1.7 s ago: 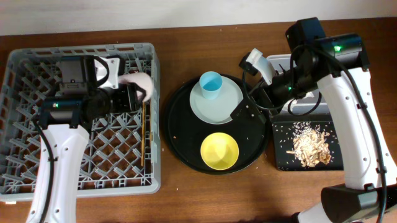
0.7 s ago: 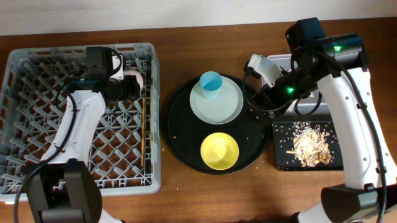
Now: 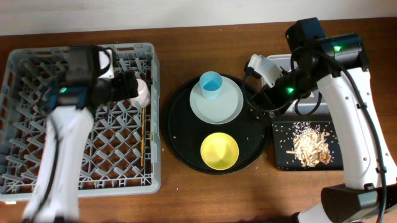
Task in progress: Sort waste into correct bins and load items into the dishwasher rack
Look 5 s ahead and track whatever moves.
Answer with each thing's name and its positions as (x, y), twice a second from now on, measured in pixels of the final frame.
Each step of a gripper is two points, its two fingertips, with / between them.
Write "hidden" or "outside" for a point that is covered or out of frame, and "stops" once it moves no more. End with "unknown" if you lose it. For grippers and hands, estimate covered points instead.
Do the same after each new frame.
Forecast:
blue cup: (211, 85) (211, 85) (211, 85) (211, 85) hidden hidden (227, 69) (203, 79) (184, 88) (173, 94) (171, 94)
robot's left gripper: (111, 90)/(136, 84) (100, 127)/(134, 119) (100, 128)/(135, 120) (100, 128)/(135, 120) (100, 128)/(135, 120) (100, 128)/(135, 120) (100, 128)/(135, 120) (137, 89)/(163, 97) (156, 84)/(172, 106) (164, 93)/(171, 115) (169, 99)/(173, 115)
robot's right gripper: (243, 118)/(261, 99) (217, 94)/(236, 76) (201, 77)/(210, 72) (197, 95)/(202, 92) (201, 93)/(207, 90) (205, 90)/(205, 90) (224, 72)/(224, 72) (230, 67)/(230, 67) (192, 93)/(192, 93) (189, 94)/(189, 93) (189, 92)/(188, 91)

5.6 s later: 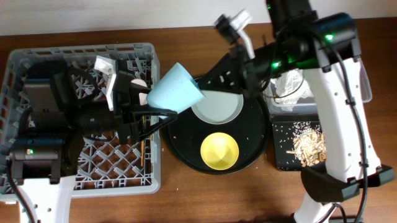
blue cup: (174, 91) (169, 89) (131, 97) (111, 106) (114, 110) (120, 115) (125, 120) stops
robot's left gripper: (169, 98)/(174, 113) (165, 94)/(171, 108) (117, 103)/(133, 103) (99, 113)/(116, 108) (101, 118)/(117, 112) (103, 122)/(119, 116) (101, 123)/(123, 114) (170, 120)/(187, 123) (206, 140)/(222, 148) (228, 154)/(243, 164) (230, 158)/(239, 164)
robot's right gripper: (200, 86)/(200, 86) (185, 107)/(185, 107) (218, 84)/(238, 68) (222, 83)/(244, 67) (222, 83)/(244, 67) (222, 83)/(244, 67) (222, 83)/(244, 67) (222, 83)/(244, 67) (222, 83)/(244, 67) (276, 60)/(306, 57) (310, 54)/(341, 59)

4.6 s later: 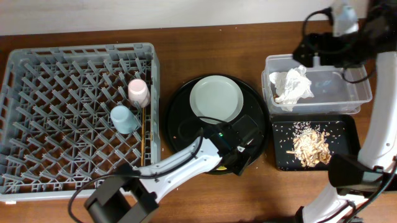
yellow bowl: (220, 151) (219, 151) (219, 151) (218, 135) (203, 94) (158, 34) (145, 54) (138, 63) (138, 64) (137, 65) (134, 67)
robot's left gripper: (228, 156)/(242, 166) (231, 159)/(238, 164) (231, 162)/(237, 166) (232, 163)/(232, 163) (232, 94)/(232, 94) (157, 20)/(157, 20) (137, 44)/(137, 44) (111, 65)/(113, 57) (116, 48)/(116, 48) (144, 66)/(144, 66) (110, 52)/(122, 50)
robot's right gripper: (295, 56)/(326, 57) (310, 54)/(341, 59) stops

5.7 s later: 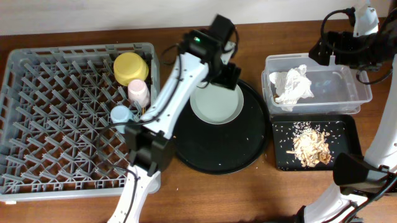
pale grey plate: (216, 100) (216, 100) (216, 100) (216, 100) (181, 83) (146, 66) (110, 56) (96, 67) (94, 71) (89, 74) (104, 67)
robot's left gripper: (213, 79)/(236, 84) (189, 90)/(211, 94) (227, 99)/(245, 106) (234, 108)/(247, 113) (240, 111)/(240, 111) (237, 92)/(237, 92) (123, 42)/(123, 42) (99, 56)/(99, 56) (99, 60)/(99, 60) (101, 64)/(101, 64) (105, 54)/(105, 54)

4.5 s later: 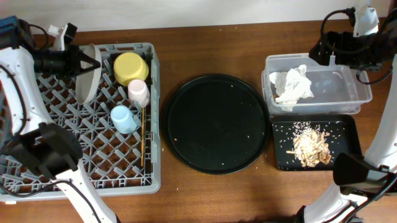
pale grey plate: (89, 74) (104, 67) (106, 70) (107, 73) (109, 76) (106, 80) (104, 85) stops
robot's left gripper: (101, 64)/(101, 64) (105, 54)/(105, 54) (103, 51)/(103, 51) (102, 52)/(102, 52) (104, 61)/(105, 58) (93, 68)/(101, 53) (99, 63)/(130, 59) (131, 62)/(166, 65) stops
robot's right gripper: (310, 54)/(341, 59) (310, 54)/(341, 59) (310, 54)/(341, 59) (310, 54)/(341, 59) (310, 54)/(341, 59) (310, 54)/(341, 59) (310, 54)/(341, 59) (310, 54)/(341, 59) (293, 59)/(326, 58) (332, 187)/(385, 150) (306, 173)/(360, 148)

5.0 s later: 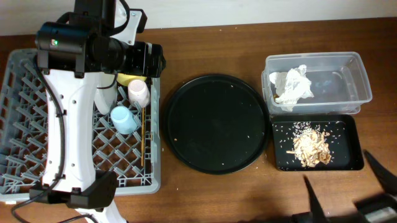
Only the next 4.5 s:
robot's left gripper: (130, 61)/(165, 64) (130, 62)/(165, 64) (130, 62)/(165, 64) (130, 62)/(165, 64) (128, 61)/(164, 64) (40, 133)/(93, 129) (63, 119)/(110, 121) (84, 132)/(123, 133) (96, 143)/(129, 139) (99, 145)/(131, 141)
robot's right gripper: (306, 173)/(360, 148) (266, 139)/(302, 122) (258, 145)/(288, 131) stops

